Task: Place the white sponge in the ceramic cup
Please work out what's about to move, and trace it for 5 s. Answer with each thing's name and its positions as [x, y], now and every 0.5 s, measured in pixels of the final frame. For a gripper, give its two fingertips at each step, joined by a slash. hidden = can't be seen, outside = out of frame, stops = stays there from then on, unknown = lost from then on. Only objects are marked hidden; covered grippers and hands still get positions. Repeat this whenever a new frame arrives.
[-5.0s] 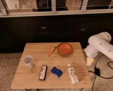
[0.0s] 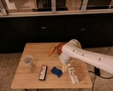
robot's right gripper: [63, 72]/[58, 60] [61, 73]/[56, 61] [60, 74]/[54, 62] [60, 75]/[54, 64] [60, 76]/[53, 64] [60, 76]/[52, 65] [59, 76]/[52, 65] [59, 76]/[52, 65] [59, 76]/[52, 65] [59, 76]/[52, 65] [59, 77]/[53, 65]

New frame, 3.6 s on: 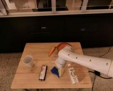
blue sponge: [57, 72] [57, 72] [57, 72] [57, 72] [57, 71] [56, 71] [56, 70] [56, 70] [56, 69] [56, 69] [56, 68]
robot's right gripper: [59, 76]/[52, 65] [59, 76]/[52, 65] [58, 76]/[52, 65] [58, 77]/[54, 65] [58, 78]/[56, 66] [58, 76]/[57, 69] [58, 76]/[57, 68] [58, 75]/[57, 68] [58, 75]/[57, 68] [58, 74]/[57, 67] [57, 72]/[57, 68]

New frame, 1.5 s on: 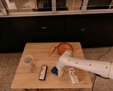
blue sponge: [57, 72] [57, 71] [56, 71] [56, 70] [56, 70] [56, 69] [56, 69] [56, 68] [55, 68] [55, 67] [55, 67]
robot's right gripper: [58, 77]/[54, 65] [58, 78]/[56, 66] [58, 76]/[57, 69] [58, 76]/[57, 68] [58, 75]/[57, 68] [58, 75]/[57, 68] [58, 74]/[57, 67] [57, 72]/[57, 68] [57, 72]/[57, 68] [57, 71]/[57, 67] [57, 70]/[57, 67]

